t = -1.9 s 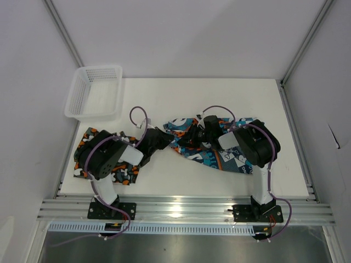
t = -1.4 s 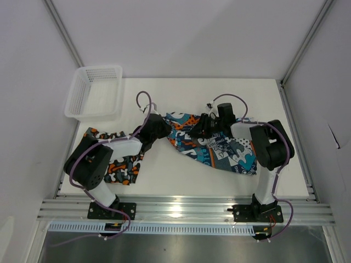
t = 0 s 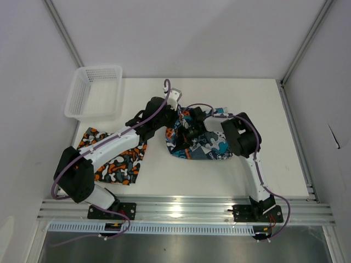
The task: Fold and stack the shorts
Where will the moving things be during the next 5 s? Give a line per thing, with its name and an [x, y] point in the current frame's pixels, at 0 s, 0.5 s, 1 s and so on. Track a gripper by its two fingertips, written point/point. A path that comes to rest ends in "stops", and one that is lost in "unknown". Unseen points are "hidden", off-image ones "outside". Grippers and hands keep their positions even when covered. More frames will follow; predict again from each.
blue and orange patterned shorts: [200, 134] [199, 135] [200, 136] [201, 135] [203, 135] [206, 135] [207, 135] [208, 136] stops
robot's left gripper: [177, 116]/[178, 116] [184, 116]/[185, 117] [181, 112]/[183, 113] [189, 115]/[190, 116] [204, 125]/[205, 126] [219, 129]/[220, 130] [223, 131]/[224, 132] [217, 129]/[231, 138] [204, 114]/[222, 121] [205, 133]/[218, 139] [217, 144]/[222, 147]
robot's right gripper: [173, 152]/[173, 152] [173, 147]/[174, 147] [211, 128]/[216, 132] [224, 139]/[230, 141] [225, 142]/[226, 142] [225, 141]/[225, 141] [226, 141]/[226, 141] [229, 139]/[230, 140] [237, 131]/[242, 140] [233, 124]/[240, 133] [230, 127]/[233, 130]

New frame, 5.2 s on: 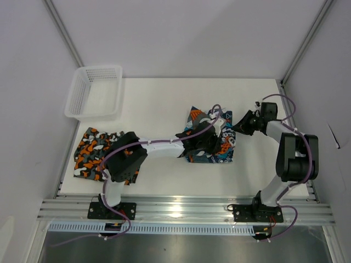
blue and orange patterned shorts: [210, 136] [210, 136] [210, 135] [210, 135] [210, 135] [208, 135] [203, 138] [199, 142] stops
robot's left gripper: [219, 148]/[221, 149] [220, 153]/[221, 154] [197, 113]/[210, 116] [190, 107]/[201, 111] [189, 117]/[199, 121] [189, 117]/[193, 118] [175, 141]/[175, 141] [158, 151]/[173, 148] [172, 134]/[183, 134] [176, 140]/[184, 141] [177, 143]/[177, 143]
robot's right gripper: [232, 129]/[233, 129] [229, 128]/[230, 128] [230, 114]/[241, 124] [210, 147]/[219, 161] [209, 147]/[215, 161] [216, 154]/[216, 154] [227, 145]/[227, 145] [221, 130]/[226, 133] [219, 138]/[224, 140] [218, 140]/[222, 142] [218, 141]/[218, 141]

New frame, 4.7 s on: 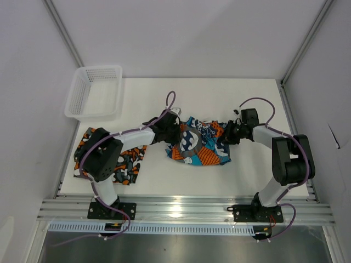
blue and orange patterned shorts: [199, 142] [198, 143] [196, 144] [194, 144] [194, 144] [194, 144] [193, 143] [192, 142] [192, 141] [192, 143] [189, 145]
robot's left gripper: [179, 141]/[180, 141] [172, 147]/[172, 147] [170, 147]/[171, 147] [170, 126]/[180, 126] [175, 135]/[183, 135] [179, 135]/[179, 135] [173, 129]/[173, 129] [169, 129]/[173, 129] [163, 138]/[173, 138] [169, 158]/[172, 158] [169, 164]/[169, 164]
robot's right gripper: [218, 141]/[219, 142] [220, 139]/[220, 139] [218, 138]/[223, 141] [217, 128]/[222, 130] [214, 131]/[218, 132] [215, 131]/[215, 131] [216, 126]/[216, 126] [212, 125]/[218, 128] [213, 132]/[220, 135] [215, 151]/[215, 151] [215, 153]/[215, 153]

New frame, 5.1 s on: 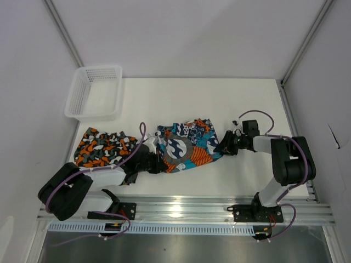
blue and orange patterned shorts: [188, 146] [186, 146] [184, 146] [184, 146] [184, 146] [185, 145] [183, 148] [174, 148] [166, 148] [137, 151] [111, 154]
robot's left gripper: [168, 166]/[168, 166] [162, 165]/[172, 166] [151, 164]/[167, 164] [150, 158]/[166, 155] [148, 153]/[163, 148] [157, 144]/[168, 141] [161, 145]/[161, 145] [158, 143]/[158, 143] [150, 142]/[150, 142] [114, 134]/[114, 134] [88, 146]/[88, 146]
robot's right gripper: [214, 151]/[216, 152] [213, 142]/[224, 147] [210, 141]/[221, 146] [204, 137]/[215, 141] [204, 137]/[213, 140] [204, 140]/[207, 142] [205, 146]/[205, 146] [198, 147]/[198, 147] [183, 143]/[183, 143] [144, 139]/[144, 139] [126, 149]/[126, 149]

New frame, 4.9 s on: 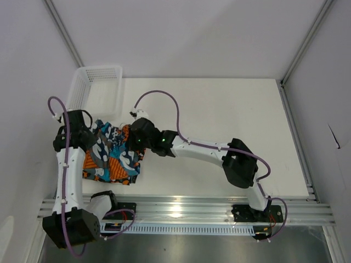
robot's left gripper: [91, 143]/[91, 143] [88, 150]/[88, 150] [77, 156]/[90, 143] [89, 141]/[100, 131] [113, 141]/[117, 136] [113, 145]/[114, 143] [115, 141]/[117, 132] [101, 131]/[108, 119] [100, 148]/[105, 133] [104, 146]/[104, 133] [103, 152]/[98, 140]
robot's right gripper: [127, 145]/[127, 145] [126, 152]/[126, 152] [130, 158]/[143, 156] [130, 139]/[136, 139] [125, 148]/[125, 148] [131, 146]/[131, 146] [135, 148]/[135, 148] [120, 147]/[120, 147] [118, 169]/[118, 169] [117, 152]/[119, 153] [123, 151]/[125, 152]

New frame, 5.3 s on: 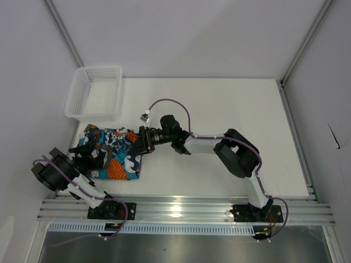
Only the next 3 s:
robot's left gripper: [104, 151]/[96, 140] [85, 139]/[87, 127] [84, 128]/[95, 116] [129, 131]/[145, 126] [125, 144]/[141, 141] [121, 146]/[138, 144] [121, 148]/[139, 145]
robot's right gripper: [128, 153]/[132, 154] [133, 144]/[137, 144] [154, 132]/[165, 128] [206, 126]/[224, 124] [233, 135]/[252, 138] [236, 139]/[255, 144] [237, 139]/[255, 145]

